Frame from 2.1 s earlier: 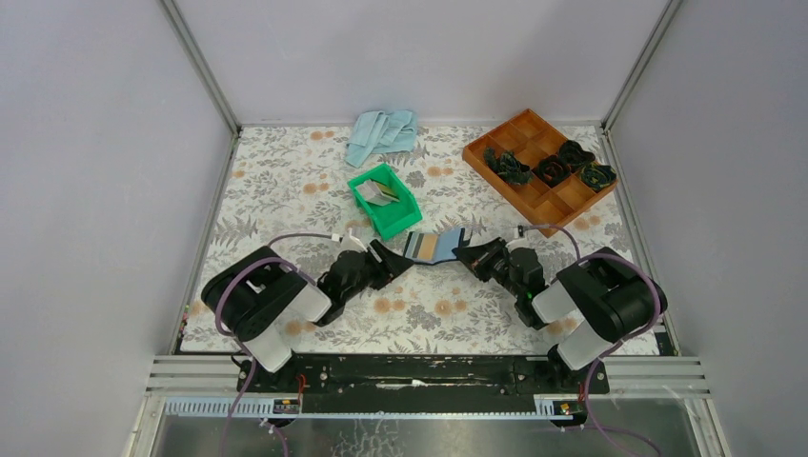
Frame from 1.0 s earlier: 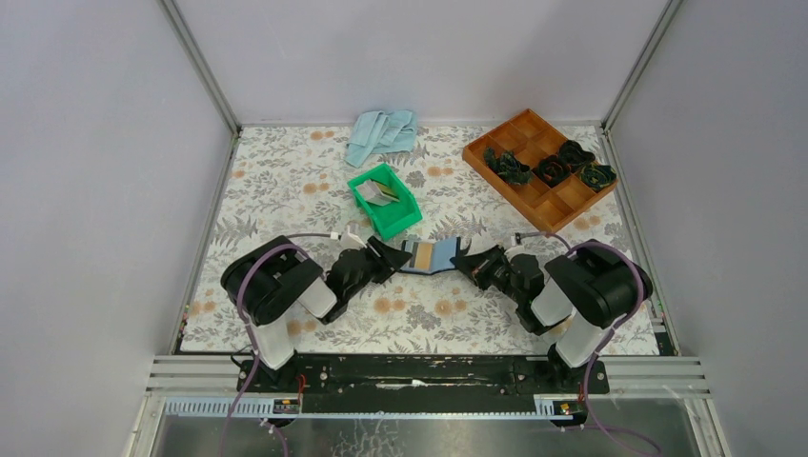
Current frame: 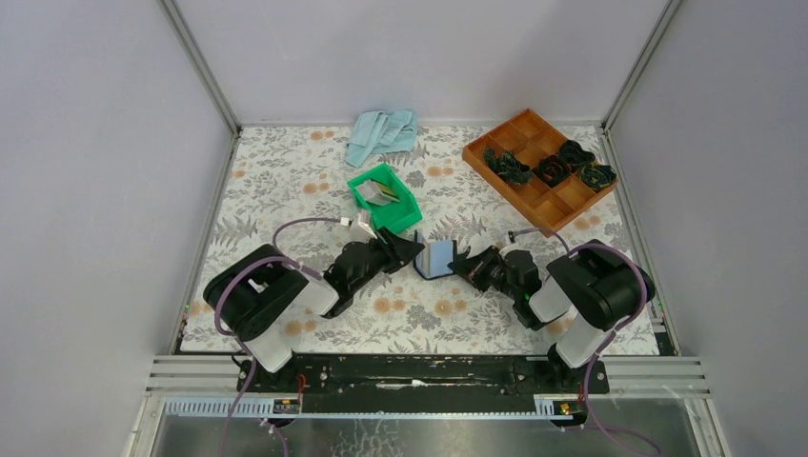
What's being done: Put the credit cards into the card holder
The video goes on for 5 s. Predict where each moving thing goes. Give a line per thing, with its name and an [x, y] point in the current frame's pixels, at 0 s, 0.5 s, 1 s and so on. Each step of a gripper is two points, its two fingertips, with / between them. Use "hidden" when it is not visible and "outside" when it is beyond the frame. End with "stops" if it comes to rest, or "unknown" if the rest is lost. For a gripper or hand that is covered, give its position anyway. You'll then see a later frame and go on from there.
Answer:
robot's left gripper: [415, 247]/[423, 243] [426, 250]/[435, 246] [437, 253]/[446, 250] stops

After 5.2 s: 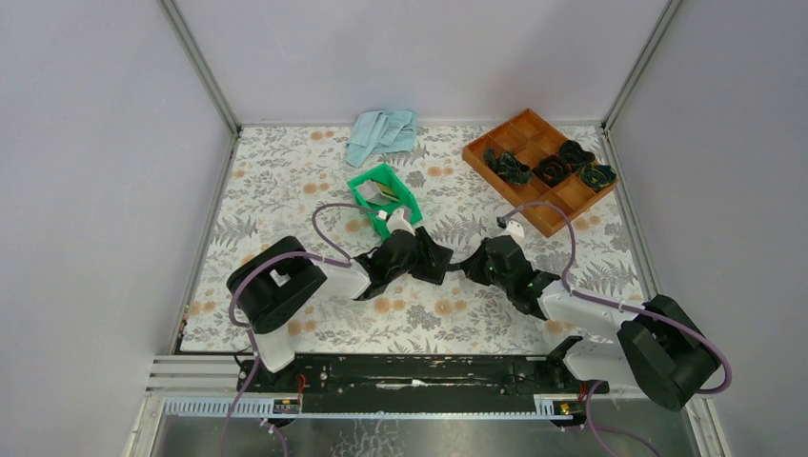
robot's left gripper: [435, 257]/[447, 253] [423, 258]/[438, 253] [414, 266]/[428, 262] [416, 265]/[429, 262] [420, 265]/[432, 262] [420, 261]/[431, 257] [421, 258]/[432, 255] [422, 257]/[432, 254] [422, 259]/[433, 255] stops
robot's right gripper: [463, 264]/[463, 264] [461, 258]/[461, 258] [460, 255]/[460, 255] [456, 252]/[456, 252] [451, 251]/[451, 251] [449, 252]/[449, 252] [444, 252]/[444, 252] stops

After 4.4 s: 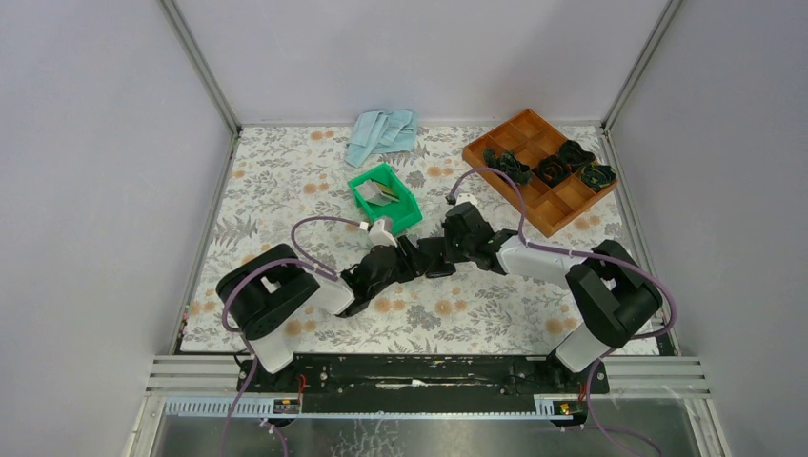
robot's right gripper: [444, 252]/[444, 252] [443, 251]/[443, 251] [441, 250]/[441, 250] [440, 247]/[440, 247] [439, 246]/[439, 246] [436, 243]/[436, 243] [430, 242]/[430, 242] [427, 241]/[433, 241] [429, 244]/[440, 242] [455, 238]/[455, 238] [466, 252]/[466, 252]

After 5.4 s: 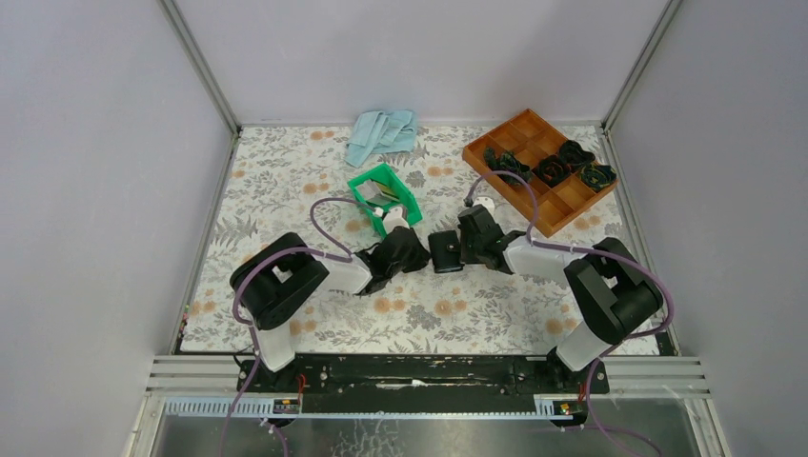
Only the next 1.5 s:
robot's left gripper: [427, 254]/[429, 254] [423, 254]/[429, 252] [404, 238]/[420, 235] [346, 220]/[382, 212]
robot's right gripper: [464, 254]/[464, 254] [465, 257]/[465, 257] [466, 235]/[489, 235] [478, 228]/[511, 229]

